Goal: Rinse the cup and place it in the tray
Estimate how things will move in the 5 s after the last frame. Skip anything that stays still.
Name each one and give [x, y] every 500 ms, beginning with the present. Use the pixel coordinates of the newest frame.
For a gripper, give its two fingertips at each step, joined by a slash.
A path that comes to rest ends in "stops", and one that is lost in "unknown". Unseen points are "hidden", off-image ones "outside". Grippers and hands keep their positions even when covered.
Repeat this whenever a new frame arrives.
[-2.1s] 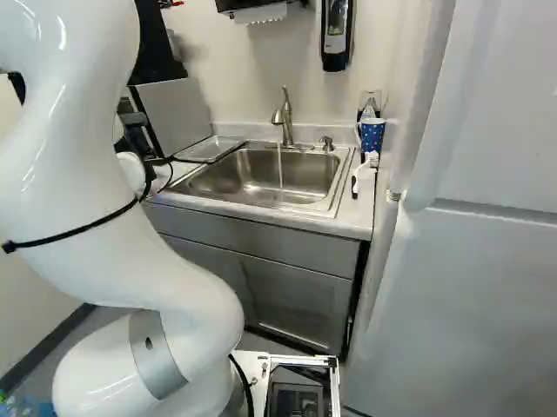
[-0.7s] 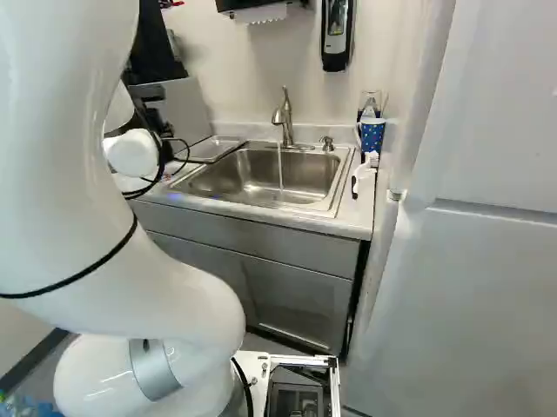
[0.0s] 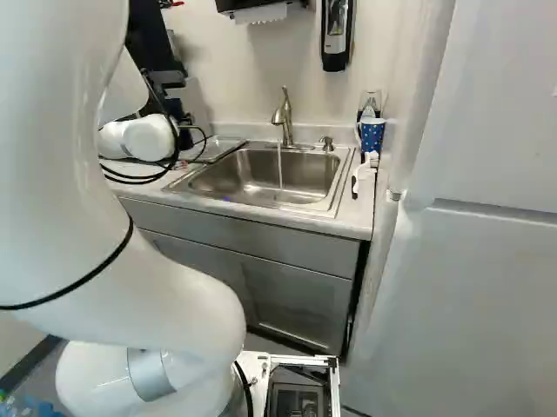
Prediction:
dark blue cup: [179, 124] [196, 125] [211, 127] [223, 132] [234, 136] [245, 145] [251, 155] [259, 157] [268, 158] [277, 159] [277, 159]
black robot gripper: [167, 119]/[193, 118] [183, 120]/[210, 119] [198, 122]/[225, 121] [211, 127]/[238, 127] [222, 131]/[249, 132] [232, 139]/[259, 141] [238, 149]/[264, 150] [247, 149]/[273, 151] [256, 150]/[282, 153] [265, 151]/[291, 154] [265, 151]/[291, 154]

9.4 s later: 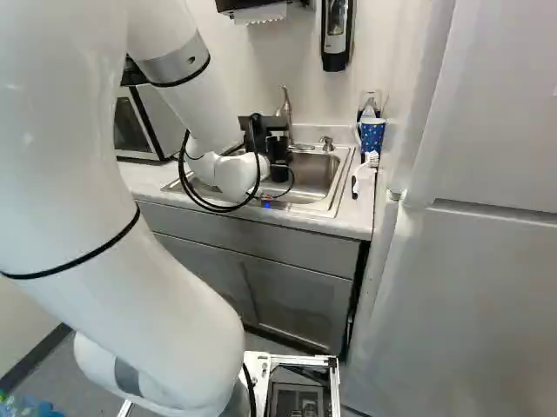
dark blue cup: [278, 159] [274, 159] [271, 159] [267, 159] [255, 153] [244, 147] [232, 140] [222, 131] [218, 129] stops
black robot gripper: [265, 151]/[292, 154] [262, 151]/[288, 154] [258, 151]/[285, 154] [255, 151]/[281, 154] [243, 146]/[270, 148] [231, 140]/[258, 141] [220, 134]/[247, 134] [210, 125]/[237, 126] [208, 122]/[234, 128] [210, 118]/[233, 133] [212, 116]/[229, 136]

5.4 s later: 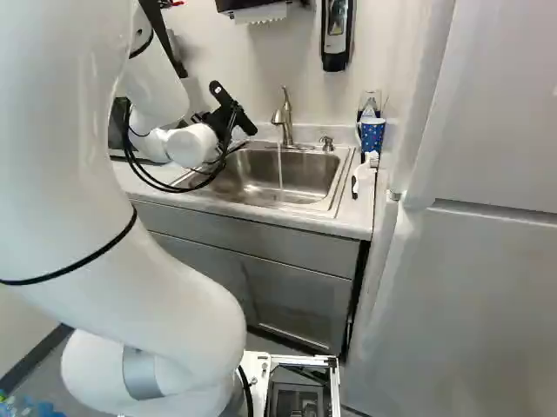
black robot gripper: [213, 114]/[226, 138] [214, 113]/[223, 138] [216, 111]/[221, 139] [217, 110]/[218, 139] [219, 111]/[215, 139] [219, 111]/[215, 139] [219, 111]/[215, 139] [219, 111]/[215, 139] [217, 110]/[218, 139] [214, 111]/[222, 139] [211, 112]/[225, 138]

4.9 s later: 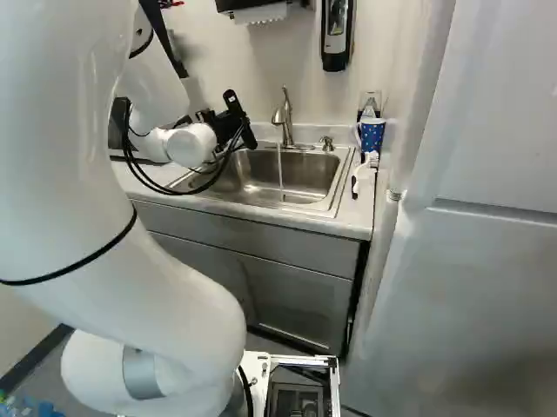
dark blue cup: [214, 129] [214, 129] [215, 129] [216, 129] [217, 130] [219, 130] [218, 129] [210, 129] [205, 127] stops
black robot gripper: [211, 112]/[225, 138] [211, 114]/[228, 136] [210, 116]/[232, 135] [210, 119]/[234, 132] [209, 122]/[234, 129] [208, 125]/[234, 125] [206, 126]/[232, 123] [198, 124]/[224, 121] [191, 122]/[218, 119] stops

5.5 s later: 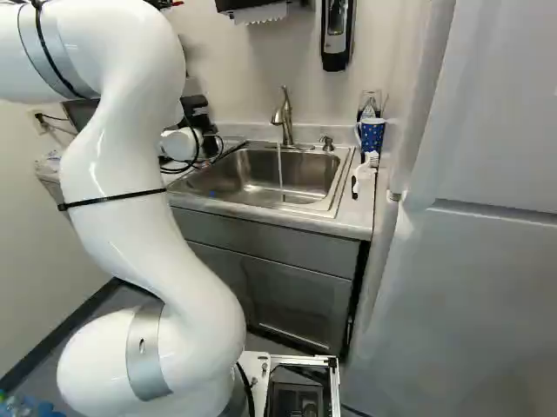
black robot gripper: [191, 130]/[218, 128] [191, 131]/[218, 129] [186, 131]/[223, 129] [186, 127]/[224, 124] [186, 119]/[223, 116] [188, 110]/[224, 107] [192, 101]/[228, 98] [201, 91]/[237, 89] [211, 82]/[248, 80] [223, 75]/[260, 74] [235, 69]/[271, 69]

